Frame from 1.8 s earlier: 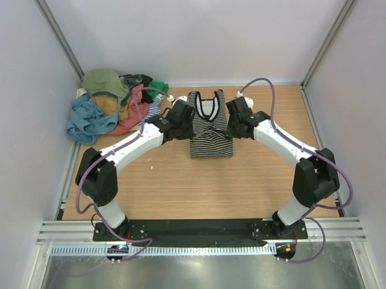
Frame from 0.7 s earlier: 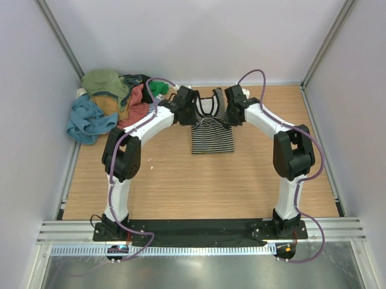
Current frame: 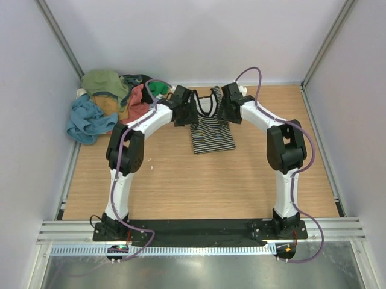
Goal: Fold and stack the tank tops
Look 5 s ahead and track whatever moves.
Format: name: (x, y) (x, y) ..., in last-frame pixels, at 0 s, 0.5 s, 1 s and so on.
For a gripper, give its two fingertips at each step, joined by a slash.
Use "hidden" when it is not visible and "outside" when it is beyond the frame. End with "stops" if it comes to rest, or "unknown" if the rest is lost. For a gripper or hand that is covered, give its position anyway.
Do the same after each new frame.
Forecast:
black-and-white striped tank top: (210, 122) (210, 122) (210, 122) (210, 125) (209, 145) (207, 153) (206, 154) (206, 154) (206, 155) stops
robot's left gripper: (186, 125)/(198, 123) (187, 135)/(198, 133) (195, 149)/(201, 147) (197, 151)/(197, 151) (189, 173)/(189, 173) (185, 182)/(186, 182) (185, 182)/(185, 182) (186, 182)/(186, 182) (187, 185)/(187, 185) (189, 187)/(189, 187) (190, 189)/(191, 189)
robot's right gripper: (221, 118)/(233, 121) (228, 134)/(237, 136) (229, 144)/(235, 145) (232, 147)/(232, 147) (230, 173)/(233, 174) (217, 164)/(221, 164) (189, 153)/(189, 153) (190, 150)/(190, 150) (193, 136)/(197, 137) (215, 150)/(221, 151) (225, 158)/(232, 159)

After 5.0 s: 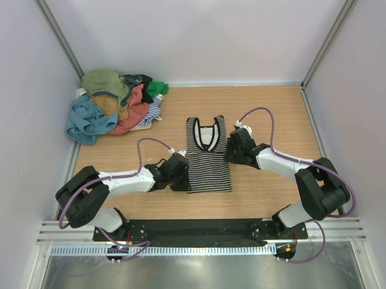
black-and-white striped tank top: (208, 157) (208, 157) (208, 157) (208, 157) (208, 157) (208, 158) (205, 163) (207, 168) (209, 172) (210, 170) (210, 167)
robot's left gripper: (190, 189)/(191, 189) (190, 189)/(191, 189) (187, 188)/(192, 188) (186, 189)/(192, 189) (189, 190)/(192, 190) (191, 192)/(191, 192) (193, 194)/(193, 194) (197, 205)/(198, 205) (206, 206)/(206, 206) (223, 209)/(223, 209) (219, 195)/(219, 195)
robot's right gripper: (225, 159)/(233, 159) (227, 152)/(231, 152) (229, 150)/(237, 151) (229, 184)/(240, 185) (227, 189)/(233, 189) (230, 189)/(230, 189) (232, 185)/(232, 185) (237, 185)/(237, 185) (241, 179)/(241, 179) (245, 170)/(245, 170) (238, 154)/(238, 154)

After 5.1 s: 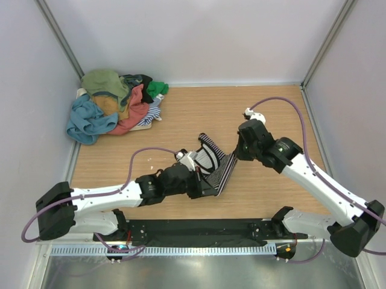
black-and-white striped tank top: (210, 166) (199, 153) (199, 155) (210, 166) (215, 164) (219, 161) (212, 152) (209, 146) stops
robot's left gripper: (217, 193)/(217, 193) (200, 172)/(200, 171) (200, 176)/(200, 176) (229, 206)/(230, 206) (242, 203)/(242, 203) (220, 177)/(220, 177) (197, 157)/(197, 156) (188, 146)/(188, 145) (184, 142)/(186, 132) (178, 146)/(185, 139) (178, 143)/(184, 139)
robot's right gripper: (236, 152)/(236, 152) (223, 136)/(223, 136) (229, 143)/(229, 143) (249, 162)/(249, 162) (256, 158)/(256, 158) (242, 140)/(242, 140) (221, 124)/(221, 124) (212, 118)/(213, 118) (210, 109)/(220, 113) (223, 125)/(233, 128) (222, 138)/(230, 140)

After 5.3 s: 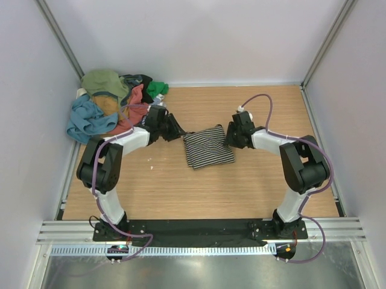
black-and-white striped tank top: (209, 147) (209, 148) (209, 149) (209, 148) (211, 148) (214, 148) (216, 148) stops
robot's left gripper: (181, 136)/(185, 133) (181, 138)/(187, 134) (186, 136)/(192, 133) (190, 133)/(191, 132) (189, 132)/(189, 132) (189, 131)/(193, 130) (202, 136)/(206, 135) (200, 153)/(202, 152) (201, 155)/(202, 155) (198, 160)/(200, 160) (216, 160)/(217, 160)
robot's right gripper: (224, 143)/(231, 145) (227, 145)/(234, 147) (221, 129)/(229, 131) (221, 129)/(223, 130) (229, 128)/(229, 128) (235, 131)/(236, 131) (236, 130)/(242, 133) (214, 127)/(214, 127) (204, 131)/(204, 131) (208, 130)/(208, 130) (219, 129)/(219, 130)

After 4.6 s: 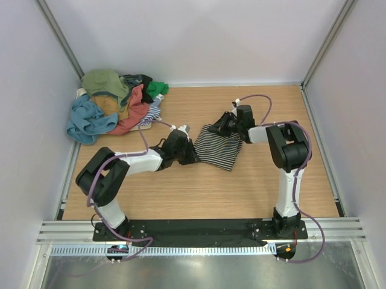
black-and-white striped tank top: (218, 148) (217, 147) (217, 147) (217, 147) (217, 147) (217, 147) (222, 147) (227, 147) (238, 146) (250, 146) (263, 148)
robot's left gripper: (199, 160)/(200, 160) (217, 162)/(219, 162) (218, 172)/(219, 172) (202, 162)/(209, 162) (168, 150)/(184, 147) (145, 151)/(160, 145) (142, 154)/(158, 148) (140, 156)/(156, 149) (138, 155)/(153, 149) (130, 153)/(148, 142) (98, 129)/(106, 111)
robot's right gripper: (209, 129)/(209, 129) (221, 133)/(221, 133) (224, 138)/(225, 139) (236, 130)/(243, 135) (239, 150)/(249, 156) (237, 148)/(241, 150) (247, 148)/(250, 150) (246, 147)/(256, 153) (246, 152)/(247, 153) (273, 147)/(278, 152) (284, 146)/(294, 159)

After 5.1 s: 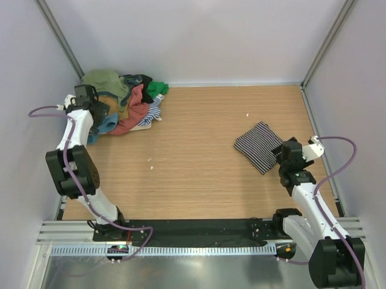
teal blue tank top: (88, 120) (90, 121) (99, 116) (132, 129) (177, 159) (191, 172) (186, 171) (178, 170) (175, 166) (171, 171) (164, 181)
robot's left gripper: (99, 129)/(107, 113) (110, 115)/(111, 114) (104, 96)/(104, 96) (99, 76)/(100, 75) (199, 107)/(200, 107) (180, 132)/(180, 132) (158, 148)/(158, 148) (138, 134)/(138, 134) (129, 118)/(130, 118) (107, 120)/(107, 120) (108, 166)/(120, 151)
robot's right gripper: (280, 148)/(290, 161) (276, 147)/(287, 159) (275, 146)/(285, 158) (272, 145)/(283, 156) (269, 147)/(280, 157) (262, 145)/(271, 152) (225, 151)/(235, 152) (201, 170)/(212, 169) (200, 181)/(201, 181) (213, 150)/(213, 150) (206, 189)/(215, 184)

